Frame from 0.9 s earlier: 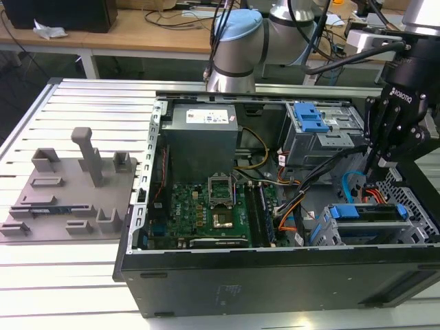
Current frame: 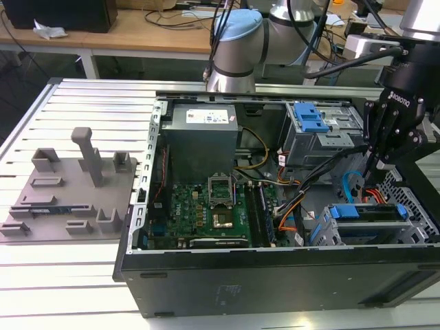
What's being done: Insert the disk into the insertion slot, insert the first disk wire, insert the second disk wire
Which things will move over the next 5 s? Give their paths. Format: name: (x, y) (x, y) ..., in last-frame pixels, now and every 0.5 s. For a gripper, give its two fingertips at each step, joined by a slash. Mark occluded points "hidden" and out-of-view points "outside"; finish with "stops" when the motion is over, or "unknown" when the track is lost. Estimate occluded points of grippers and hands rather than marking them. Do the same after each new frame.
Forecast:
gripper: (372, 178)/(374, 181) (372, 179)/(374, 181) (375, 186)/(377, 189) (375, 192)/(377, 195) (377, 196)/(379, 200) (376, 196)/(378, 199) (374, 195)/(376, 199) (374, 195)/(375, 199) (375, 197)/(376, 201) stops

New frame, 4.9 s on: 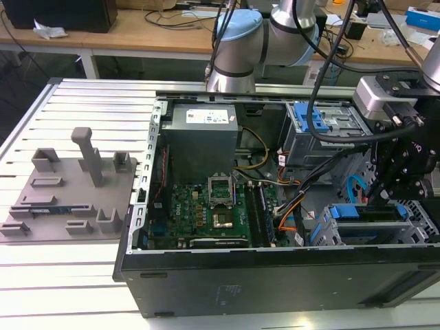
gripper: (376, 199)/(378, 203) (376, 199)/(378, 203) (376, 200)/(378, 203) (377, 200)/(379, 204) (377, 201)/(379, 204) (377, 202)/(378, 205) (375, 204)/(377, 207) (374, 207)/(376, 210) (378, 198)/(382, 206) (388, 187)/(391, 191) (390, 188)/(391, 188)

